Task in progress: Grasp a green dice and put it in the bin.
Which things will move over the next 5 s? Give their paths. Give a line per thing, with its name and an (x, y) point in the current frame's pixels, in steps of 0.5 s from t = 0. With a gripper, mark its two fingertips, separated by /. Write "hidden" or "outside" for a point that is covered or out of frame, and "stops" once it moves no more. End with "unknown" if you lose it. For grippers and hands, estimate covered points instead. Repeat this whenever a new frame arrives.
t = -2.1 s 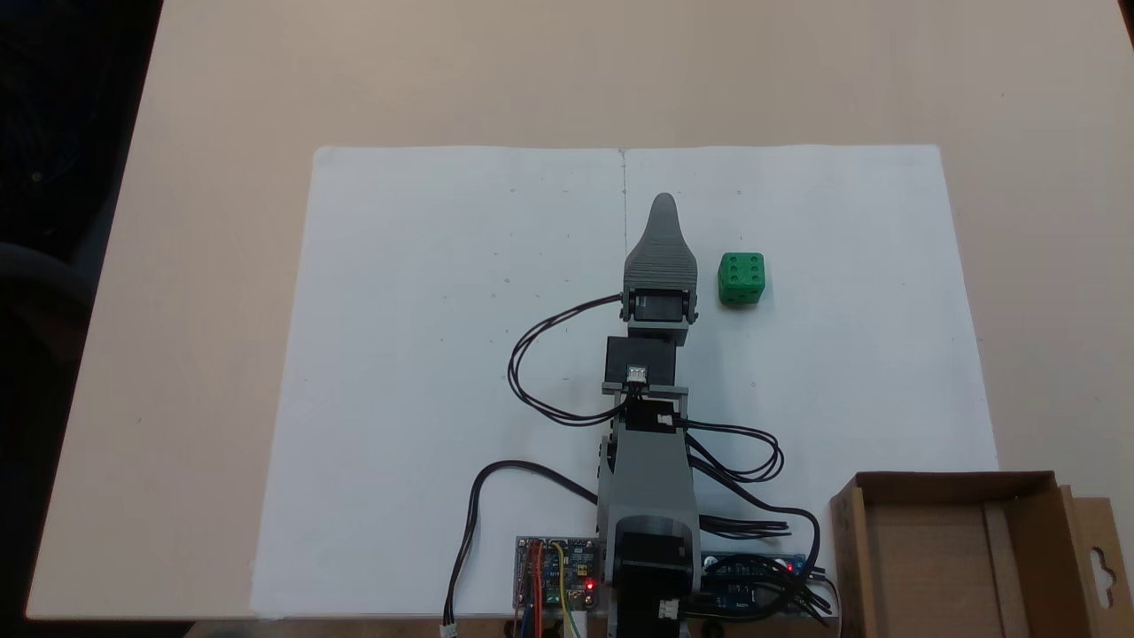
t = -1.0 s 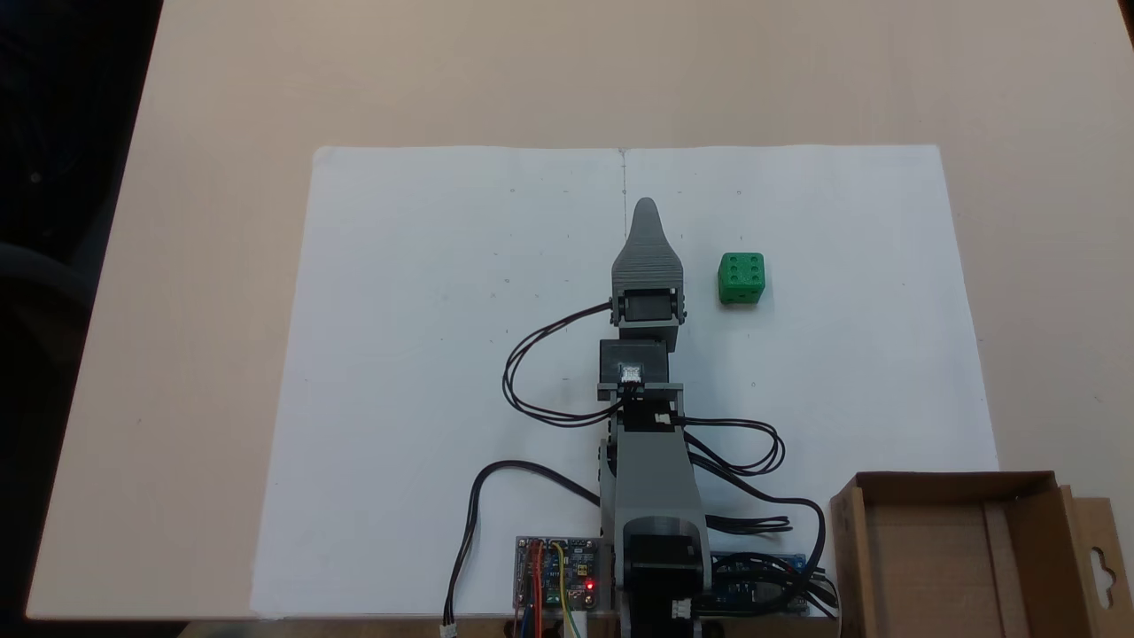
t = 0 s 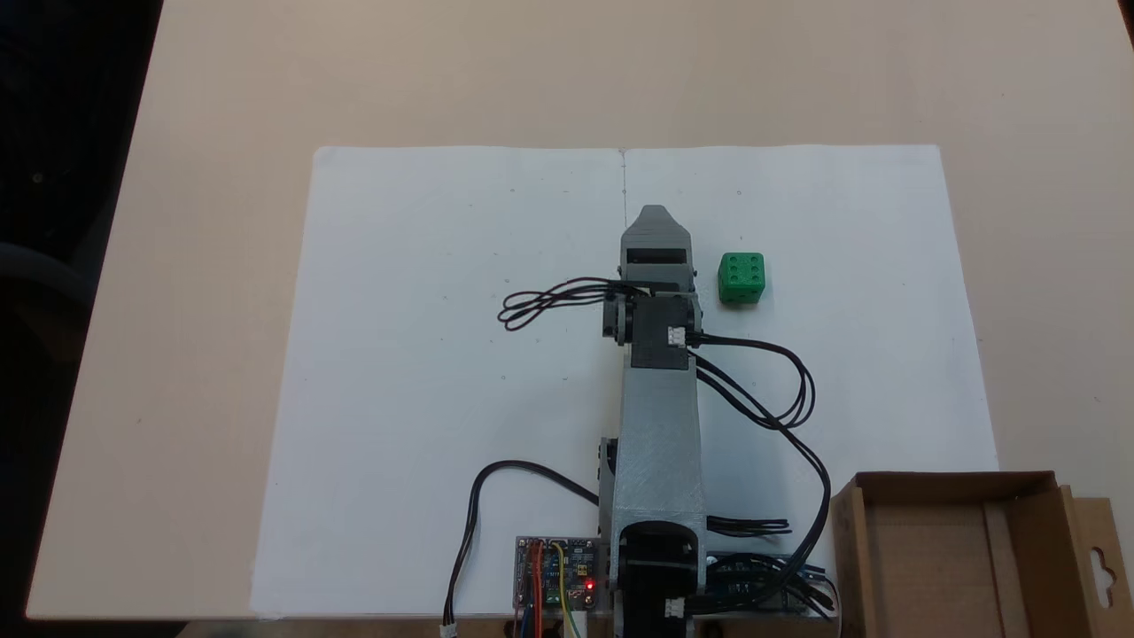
gripper: (648, 185)/(645, 246) (694, 172)/(688, 233) (717, 191)/(717, 250) (744, 195)/(741, 253) (738, 204)/(737, 258) (737, 208)/(736, 261) (743, 220)/(740, 271) stops

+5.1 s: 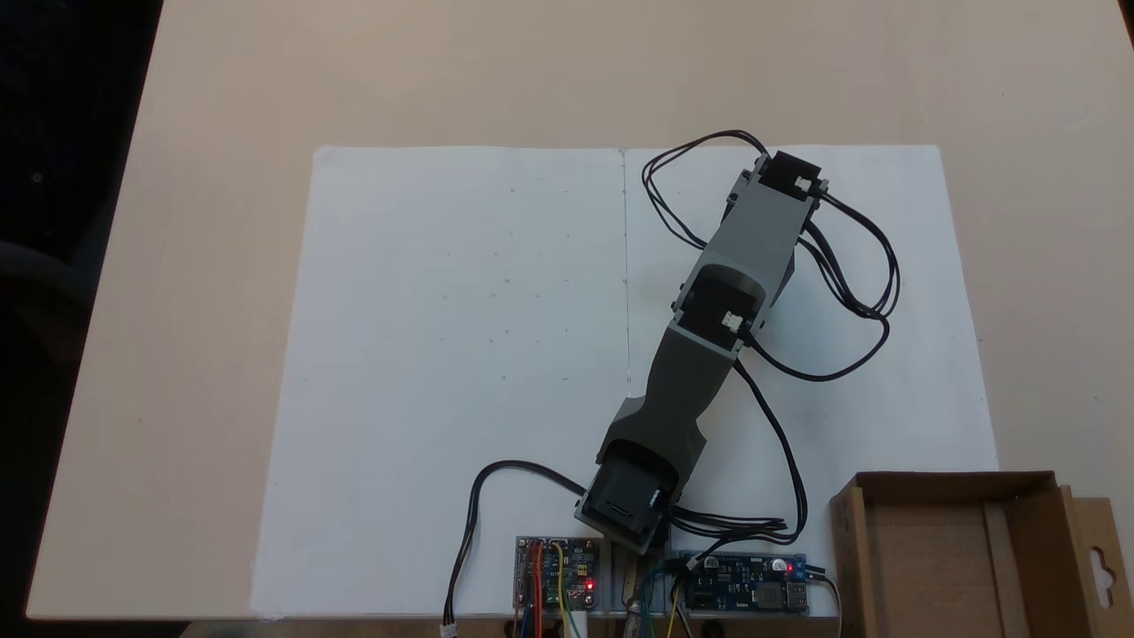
gripper: (746, 225)/(744, 274) (746, 227)/(742, 276) (745, 233)/(742, 277) (744, 239)/(742, 277) (738, 239)/(735, 276) (743, 233)/(740, 270) (743, 243)/(741, 270) (745, 238)/(740, 264) (858, 190)/(838, 218) (1045, 266)/(1007, 285) (1110, 469)/(1063, 473)

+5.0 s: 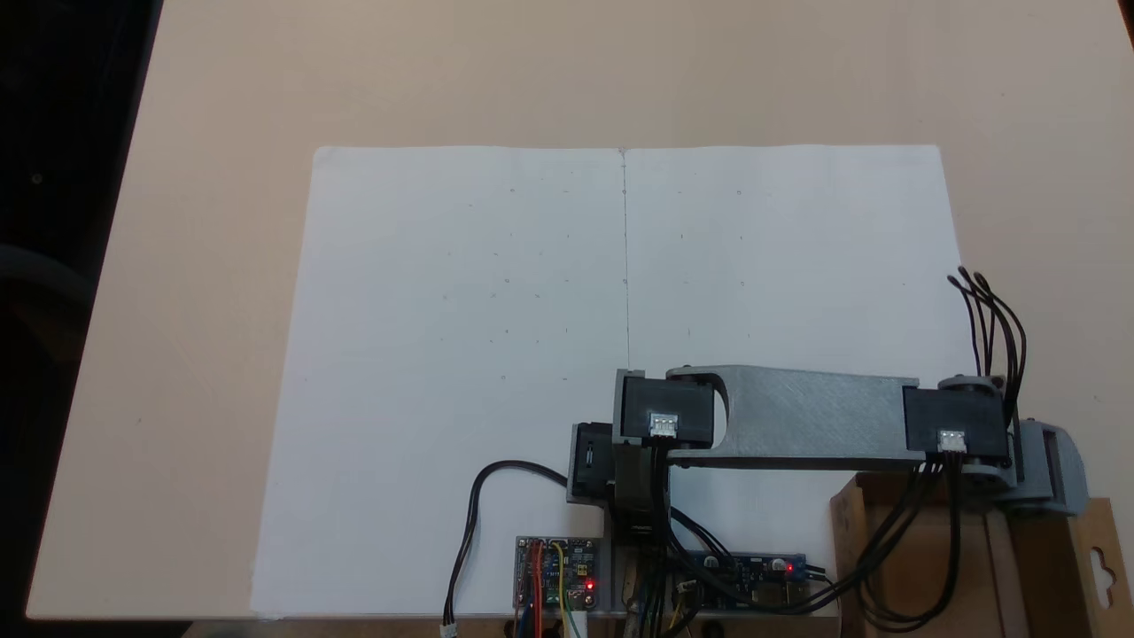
green dice: hidden (983, 585) (982, 608) (980, 625) stops
gripper: (1110, 469)/(1063, 473) (1071, 536)/(1027, 539) (1103, 521)/(1019, 529) outside/(1057, 317) (908, 59)/(853, 117) (719, 90)/(698, 149) (649, 160)/(642, 211) (640, 202)/(633, 236) (653, 197)/(644, 214) stops

